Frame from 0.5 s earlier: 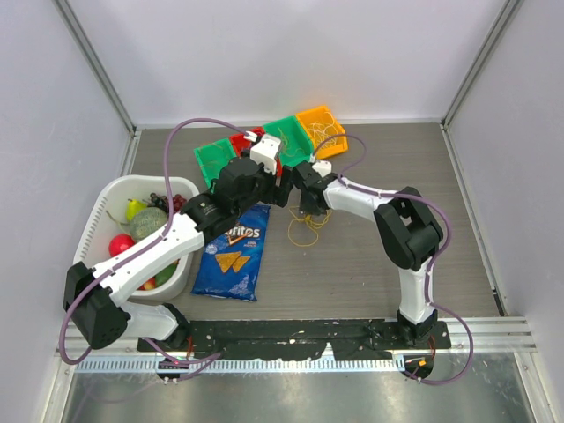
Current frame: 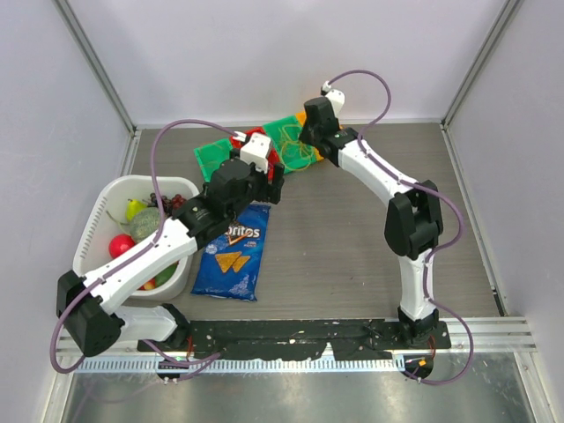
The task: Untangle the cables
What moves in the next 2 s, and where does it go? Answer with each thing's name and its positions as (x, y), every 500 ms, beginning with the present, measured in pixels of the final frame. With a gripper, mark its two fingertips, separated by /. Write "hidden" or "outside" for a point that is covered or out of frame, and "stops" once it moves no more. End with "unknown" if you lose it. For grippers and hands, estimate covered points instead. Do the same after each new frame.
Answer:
yellow cable: (295, 149) (287, 142) stops
robot's right gripper: (306, 134)/(306, 134) (294, 127)/(294, 127) (290, 132)/(290, 132) (287, 133)/(297, 137) (299, 137)/(317, 140)

